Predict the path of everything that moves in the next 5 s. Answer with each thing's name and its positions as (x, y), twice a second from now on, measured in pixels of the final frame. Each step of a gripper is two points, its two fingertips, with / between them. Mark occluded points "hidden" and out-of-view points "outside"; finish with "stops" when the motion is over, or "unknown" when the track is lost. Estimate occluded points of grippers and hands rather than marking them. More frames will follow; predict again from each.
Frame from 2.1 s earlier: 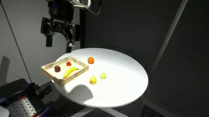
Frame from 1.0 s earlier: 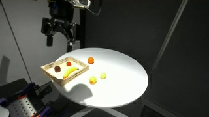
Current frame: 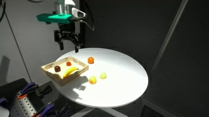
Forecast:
gripper: (76, 53)/(63, 50) (79, 57)/(68, 54) (84, 60)/(75, 55) (89, 64)/(80, 59) (92, 69)/(84, 64) (96, 70)/(87, 66) (95, 70)/(87, 66) (95, 73)/(86, 68) (97, 74)/(88, 70) (97, 76)/(89, 72) (97, 78)/(89, 74)

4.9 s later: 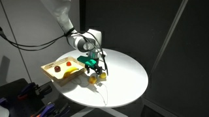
yellow-orange peach: (93, 80) (93, 80) (93, 80) (93, 80) (94, 81) (93, 80) (90, 76) (87, 72) (82, 69) (77, 67) (74, 65)
gripper: (97, 78)/(89, 73) (97, 78)/(89, 74) (98, 79)/(90, 75) (98, 82)/(90, 77) (97, 82)/(91, 79) (96, 81)/(91, 78) (95, 77)/(89, 74) (92, 73)/(86, 70) (85, 70)/(79, 68) (80, 68)/(75, 66) (77, 66)/(72, 64)

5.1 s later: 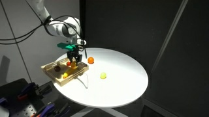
yellow-orange peach: (74, 65) (73, 65) (73, 65) (72, 64) (71, 63) (69, 63) (67, 62) (67, 61) (66, 61) (65, 61) (64, 65)
gripper: (77, 66)/(72, 64) (76, 65)/(70, 63) (75, 66)/(70, 64) (75, 66)/(70, 64) (74, 64)/(69, 62) (72, 64)/(66, 62) (70, 63)/(65, 61) (70, 61)/(64, 60) (69, 62)/(63, 60) (68, 62)/(63, 61) (69, 61)/(62, 60)

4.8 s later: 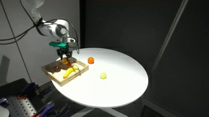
yellow-orange peach: (65, 61) (62, 71) (60, 74) (59, 76) stops
gripper: (68, 61)/(62, 60) (69, 61)/(61, 59) (71, 61)/(63, 59) (73, 61)/(66, 59) (74, 61)/(68, 59) (75, 63)/(69, 61) (74, 65)/(68, 62) stops

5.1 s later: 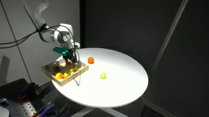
yellow-orange peach: (59, 76) (59, 76) (59, 76) (59, 76) (59, 76) (59, 76) (59, 76) (59, 75) (59, 73) stops
yellow banana: (70, 72) (70, 72) (70, 72) (70, 72) (70, 72) (70, 72) (70, 72) (70, 72) (69, 72) (69, 70) (68, 67)
gripper: (74, 66)/(67, 63) (74, 68)/(67, 65) (74, 69)/(67, 66) (74, 69)/(67, 66) (74, 70)/(68, 67) (74, 71)/(68, 68) (74, 71)/(68, 68) (73, 72)/(70, 70) (72, 71)/(69, 70) (71, 69)/(69, 68) (70, 66)/(67, 65)

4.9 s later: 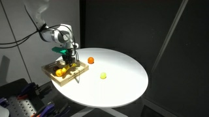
yellow banana: (68, 68) (69, 63) (72, 62) (75, 62) (79, 61) (83, 60) (87, 60) (88, 64) (90, 68) (89, 71) (88, 73)
gripper: (70, 67)/(68, 66) (71, 62)/(68, 61) (74, 62)/(71, 60) (79, 61)/(76, 60) (81, 59)/(79, 57) (86, 58)/(83, 57) (90, 60)/(87, 58) (92, 64)/(90, 62) (93, 67)/(90, 65) (92, 70)/(89, 68) (91, 71)/(87, 70)

